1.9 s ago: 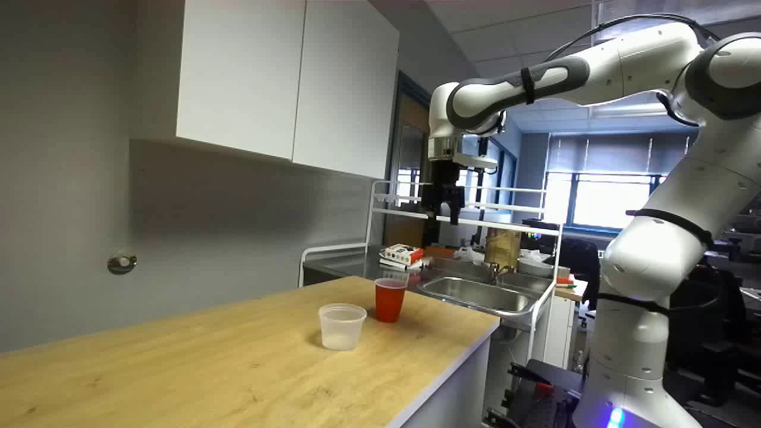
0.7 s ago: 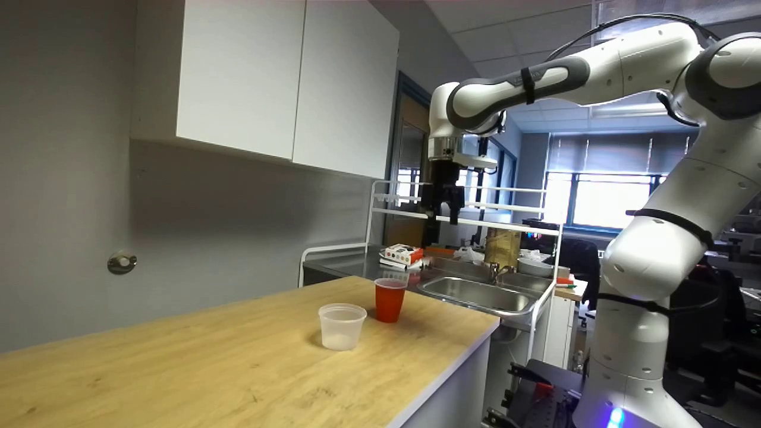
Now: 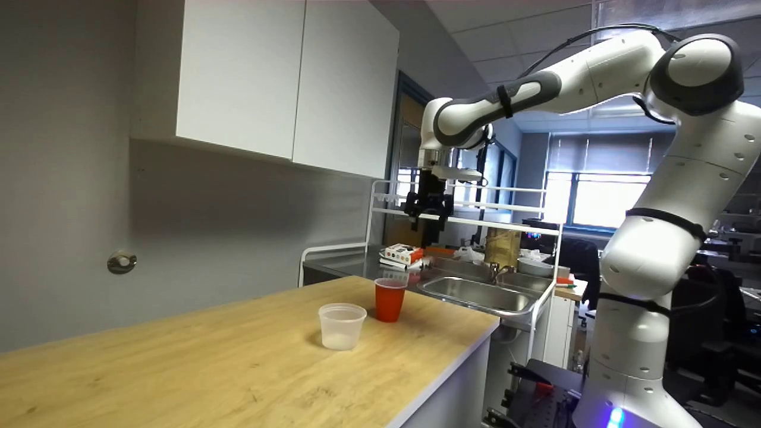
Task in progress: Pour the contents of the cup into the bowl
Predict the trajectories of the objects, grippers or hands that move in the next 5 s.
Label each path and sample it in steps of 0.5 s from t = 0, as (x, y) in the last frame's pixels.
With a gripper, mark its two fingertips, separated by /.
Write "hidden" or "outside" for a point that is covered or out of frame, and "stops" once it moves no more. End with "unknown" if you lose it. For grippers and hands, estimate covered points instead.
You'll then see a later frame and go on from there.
red plastic cup: (390, 300) (390, 300) (390, 300) (390, 300) (390, 300) (390, 300) (393, 298) (388, 292) (387, 279) (386, 267) (379, 261)
gripper: (440, 230)/(415, 230) (424, 241)/(399, 241) (416, 255)/(391, 256) (412, 271)/(387, 272) (415, 281)/(389, 282) (418, 287)/(395, 287) (412, 290)/(404, 290) (403, 281)/(401, 280) (400, 268)/(399, 268) (401, 254)/(399, 254) (393, 247)/(391, 248)

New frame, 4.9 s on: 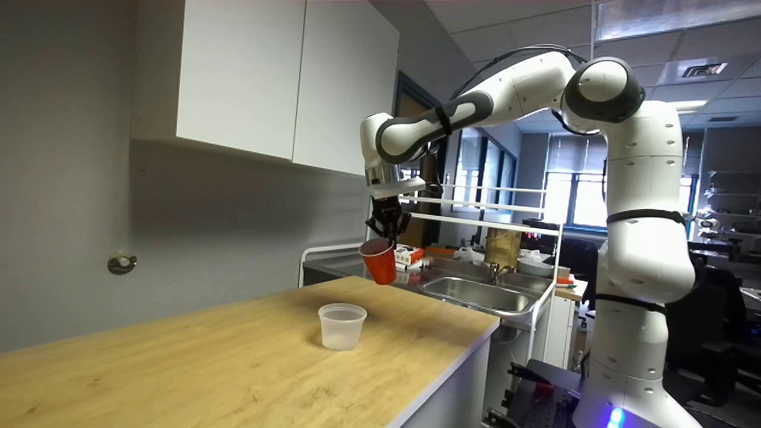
red plastic cup: (379, 260) (376, 265) (376, 267) (376, 266) (369, 263) (363, 262) hidden hidden hidden hidden hidden
gripper: (394, 247)/(392, 248) (391, 250)/(389, 251) (390, 253)/(389, 254) (391, 253)/(390, 254) (383, 248)/(381, 249) (377, 249)/(375, 250) (375, 250)/(373, 251) (371, 245)/(370, 246) (363, 235)/(361, 236) (367, 221)/(365, 222) (378, 213)/(377, 213)

